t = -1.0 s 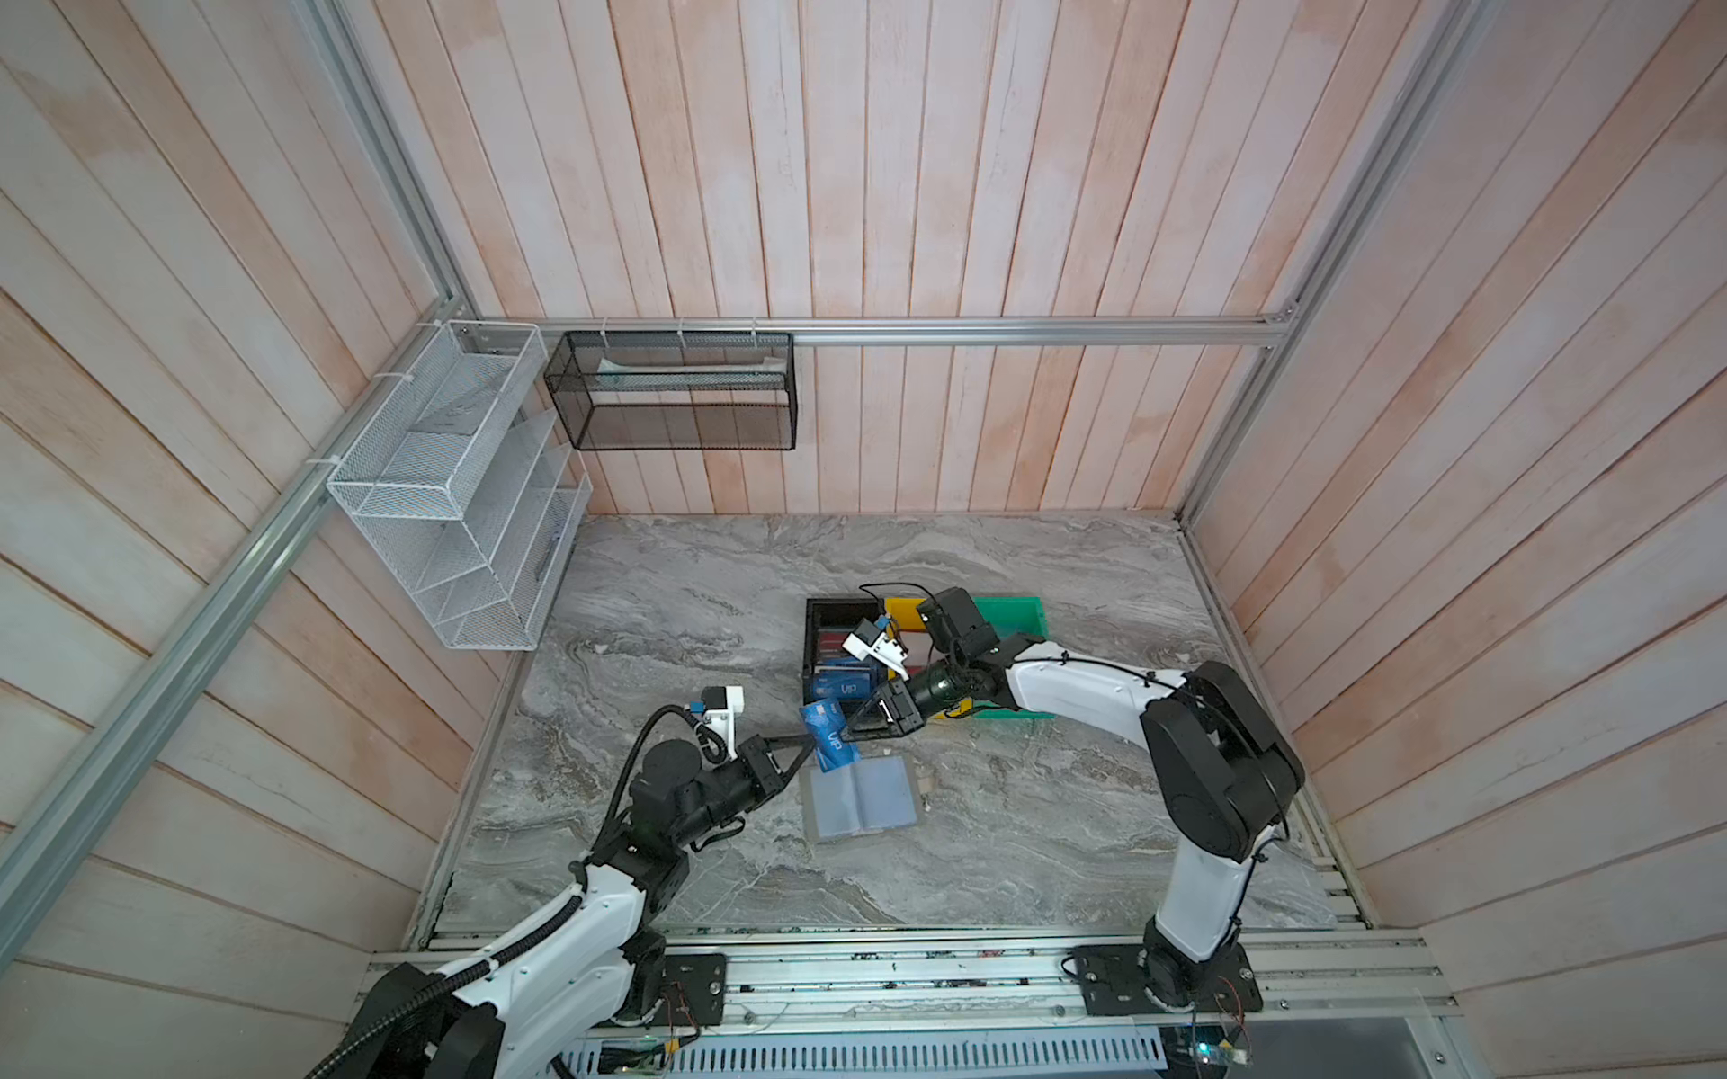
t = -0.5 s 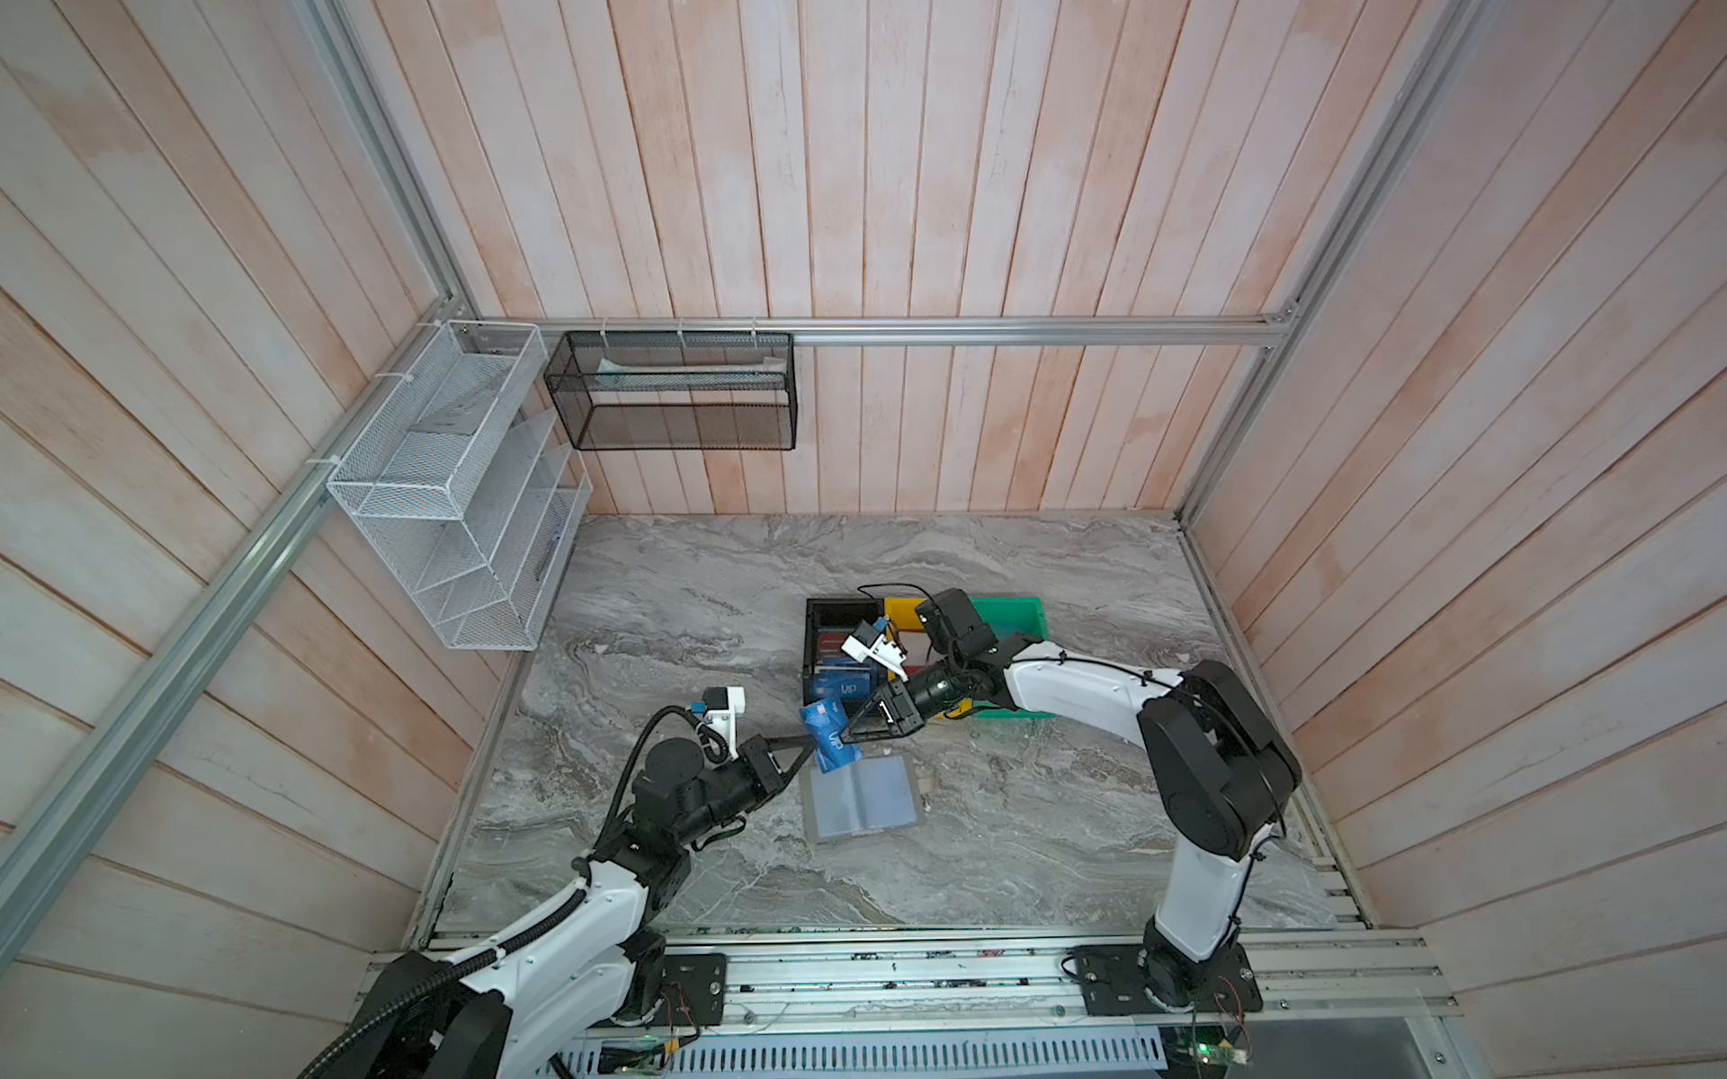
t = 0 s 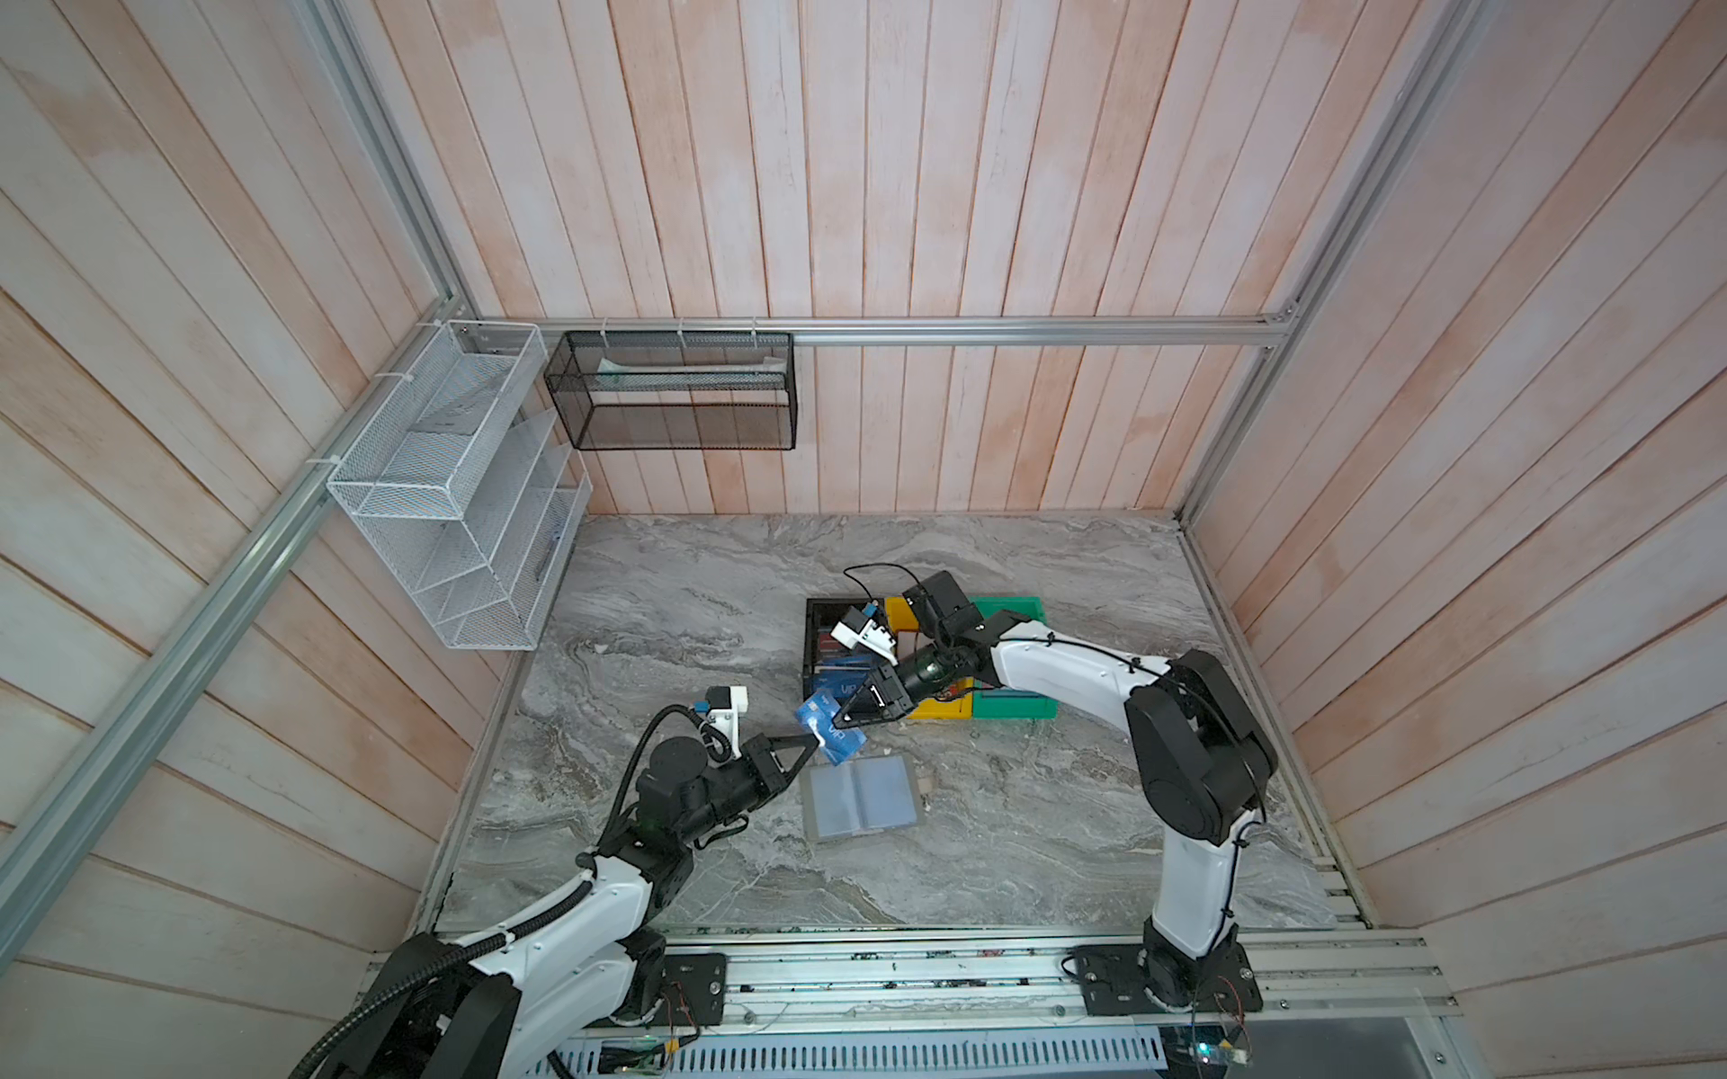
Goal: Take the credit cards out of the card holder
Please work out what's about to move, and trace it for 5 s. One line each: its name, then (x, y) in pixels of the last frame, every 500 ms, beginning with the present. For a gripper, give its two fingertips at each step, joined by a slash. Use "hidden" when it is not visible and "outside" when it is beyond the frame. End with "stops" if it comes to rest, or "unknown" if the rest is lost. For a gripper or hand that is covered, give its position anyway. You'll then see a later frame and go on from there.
blue credit card: (828, 728) (823, 699) (858, 672) (850, 672) (845, 677) stops
robot's left gripper: (816, 743)/(817, 742) (832, 768)/(832, 768) (826, 773)/(826, 773) (824, 781)/(824, 781) (821, 780)/(821, 780) (821, 777)/(821, 777) (821, 777)/(821, 777) (758, 660)/(796, 640) (638, 651)/(700, 636) (635, 639)/(696, 628) (629, 669)/(691, 661)
robot's right gripper: (833, 724)/(833, 724) (823, 693)/(823, 693) (860, 667)/(860, 667) (848, 668)/(848, 667) (842, 674)/(842, 673) (843, 690)/(844, 689) (832, 700)/(847, 652) (991, 552)/(1046, 520) (1089, 635)/(1151, 633) (1097, 658)/(1158, 660) (1093, 653)/(1154, 653)

